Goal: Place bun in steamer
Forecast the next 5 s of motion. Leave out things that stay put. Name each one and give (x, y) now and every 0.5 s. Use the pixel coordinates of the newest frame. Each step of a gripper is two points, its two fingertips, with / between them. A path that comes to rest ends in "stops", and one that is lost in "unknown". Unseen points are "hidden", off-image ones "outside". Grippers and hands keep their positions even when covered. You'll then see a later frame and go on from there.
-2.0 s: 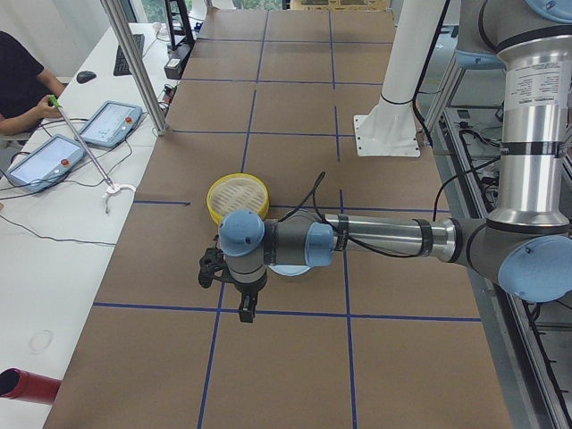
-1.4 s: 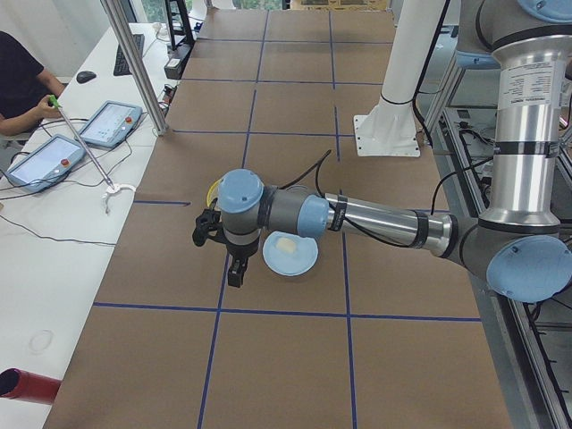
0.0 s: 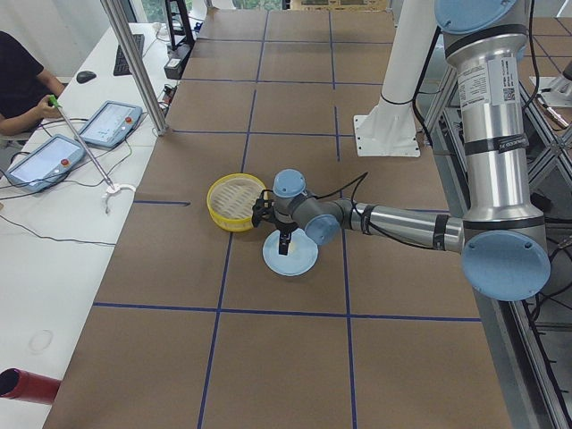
pale cream bun: (286, 245) (286, 245) (286, 245) (286, 244) (287, 241) (286, 238) (279, 227) (261, 207) (242, 187) (232, 178) (235, 184)
black robot gripper: (283, 254)/(285, 245) (284, 255)/(285, 246) (285, 256)/(286, 247) (285, 257)/(286, 248) (287, 251)/(288, 243) (287, 245)/(289, 238) (279, 233)/(281, 227) (262, 212)/(261, 206) (244, 190)/(240, 185) (235, 181)/(229, 176) (237, 188)/(231, 183)

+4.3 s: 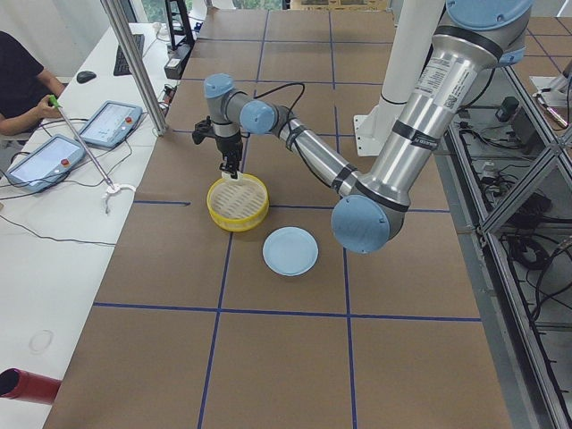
pale cream bun: (231, 175) (234, 181) (236, 188) (238, 193) (238, 196) stops
black robot gripper: (234, 178)/(229, 173) (236, 185)/(230, 180) (239, 192)/(231, 187) (239, 198)/(232, 193) (233, 197)/(229, 191) (226, 196)/(226, 190) (226, 212)/(229, 205) (244, 270)/(247, 261) (263, 327)/(265, 317) (265, 328)/(267, 318) (267, 329)/(268, 320)

